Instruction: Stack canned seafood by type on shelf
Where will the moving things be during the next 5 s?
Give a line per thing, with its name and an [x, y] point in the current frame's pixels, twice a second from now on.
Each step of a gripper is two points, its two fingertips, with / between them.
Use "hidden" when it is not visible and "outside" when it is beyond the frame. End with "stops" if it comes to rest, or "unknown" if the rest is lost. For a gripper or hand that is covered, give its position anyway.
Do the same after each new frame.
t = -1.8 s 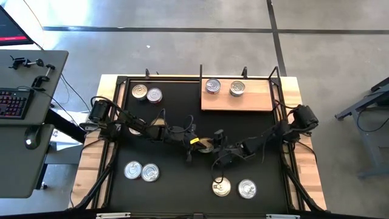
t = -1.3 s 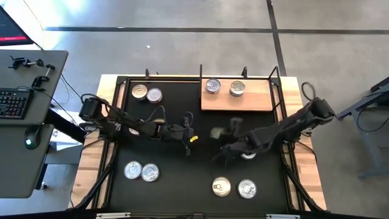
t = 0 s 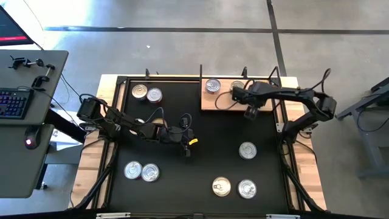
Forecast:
gold-lidded can: [253, 97] [257, 95] [260, 92] [261, 90] stops
left gripper: [198, 143]/[197, 136] [198, 143]/[197, 137] [198, 144]/[197, 137] [199, 143]/[197, 137] [200, 143]/[199, 137] [200, 143]/[199, 137] [198, 142]/[198, 135] [193, 143]/[195, 134] [189, 147]/[192, 139] [169, 150]/[169, 140] [165, 147]/[166, 137]
right gripper: [253, 92]/[252, 104] [259, 89]/[255, 102] [263, 86]/[258, 99] [261, 84]/[256, 96] [250, 82]/[245, 93] [246, 82]/[242, 93] [238, 98]/[235, 107] [222, 134]/[223, 137] [225, 136]/[226, 139] [224, 130]/[223, 136] [223, 126]/[222, 133]

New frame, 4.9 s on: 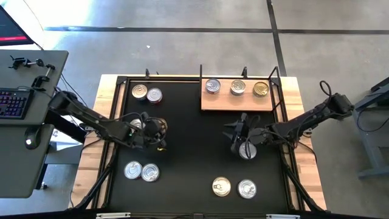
red can with silver lid: [154, 96] [154, 96] [154, 96] [154, 96] [156, 98] [166, 110] [176, 122] [185, 132] [190, 135] [195, 138] [201, 134]
left gripper: [165, 148]/[167, 139] [165, 142]/[166, 133] [167, 134]/[165, 122] [165, 116]/[162, 104] [166, 105]/[161, 92] [173, 117]/[170, 104] [181, 129]/[179, 115] [187, 140]/[187, 125] [192, 141]/[192, 129] [196, 142]/[196, 132] [198, 142]/[198, 133]
right gripper: [223, 125]/[222, 133] [221, 128]/[219, 134] [223, 129]/[221, 136] [223, 128]/[220, 135] [223, 128]/[220, 134] [223, 128]/[220, 134] [223, 128]/[220, 134] [221, 129]/[218, 135] [214, 131]/[213, 140] [208, 134]/[208, 144] [206, 131]/[207, 142]

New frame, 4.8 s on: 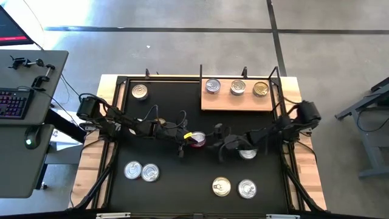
red can with silver lid: [198, 139] [206, 127] [215, 115] [216, 106] [213, 101] stops
left gripper: [199, 143]/[199, 134] [198, 140]/[197, 132] [197, 137]/[196, 131] [197, 136]/[196, 131] [197, 136]/[196, 131] [197, 136]/[197, 131] [200, 134]/[199, 131] [201, 133]/[200, 130] [201, 133]/[200, 130] [197, 135]/[196, 132] [193, 137]/[192, 134]
right gripper: [204, 136]/[205, 147] [209, 123]/[209, 134] [214, 110]/[213, 121] [215, 102]/[213, 112] [214, 97]/[211, 107] [220, 98]/[216, 109] [231, 111]/[227, 121] [228, 123]/[224, 135] [227, 128]/[224, 138] [224, 133]/[222, 143] [221, 137]/[220, 148]

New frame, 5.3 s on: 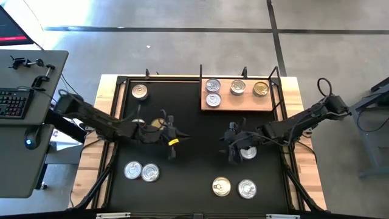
can with pale gold pull-tab lid: [221, 186] [221, 186] [221, 186] [221, 184] [218, 171] [216, 161] [215, 154] [215, 154] [213, 149] [209, 148] [208, 146]
left gripper: [190, 138]/[190, 136] [182, 136]/[181, 133] [195, 139]/[194, 135] [204, 145]/[202, 140] [205, 147]/[203, 141] [207, 145]/[204, 142] [211, 142]/[205, 144] [216, 144]/[205, 150] [216, 142]/[205, 150] [212, 141]/[203, 149] [209, 140]/[203, 148]
right gripper: [219, 139]/[219, 151] [239, 141]/[238, 153] [240, 145]/[240, 159] [236, 155]/[237, 169] [221, 158]/[224, 172] [214, 154]/[217, 168] [213, 148]/[216, 162] [216, 149]/[218, 163] [215, 147]/[215, 158] [217, 146]/[215, 157] [217, 143]/[215, 155]

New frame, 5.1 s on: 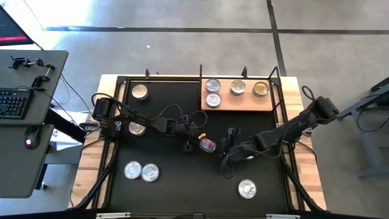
can with pale gold pull-tab lid: [207, 145] [209, 146] [221, 133] [239, 111] [238, 101] [237, 100] [239, 99] stops
right gripper: [218, 143]/[215, 155] [210, 141]/[209, 152] [220, 128]/[218, 139] [239, 106]/[235, 117] [238, 97]/[232, 108] [239, 96]/[233, 108] [244, 95]/[238, 107] [246, 90]/[240, 102] [250, 87]/[244, 97] [252, 86]/[247, 96] [254, 85]/[249, 95]

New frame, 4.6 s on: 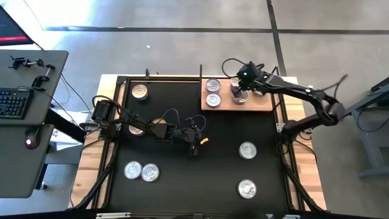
gold-lidded can: [159, 127] [159, 127] [159, 127] [159, 127] [159, 127] [163, 129] [171, 133] [175, 134] [188, 141] [199, 145] [200, 144]
left gripper: [209, 140]/[204, 148] [209, 141]/[204, 148] [208, 141]/[203, 149] [199, 143]/[195, 145] [177, 147]/[174, 134] [171, 145]/[168, 127] [180, 144]/[176, 128] [183, 144]/[180, 128] [192, 148]/[192, 136] [201, 150]/[199, 140] [202, 150]/[199, 139]
right gripper: [253, 86]/[247, 96] [255, 85]/[249, 95] [257, 84]/[252, 94] [248, 93]/[245, 101] [225, 118]/[224, 122] [215, 132]/[216, 134] [215, 133]/[215, 137] [215, 132]/[214, 139] stops

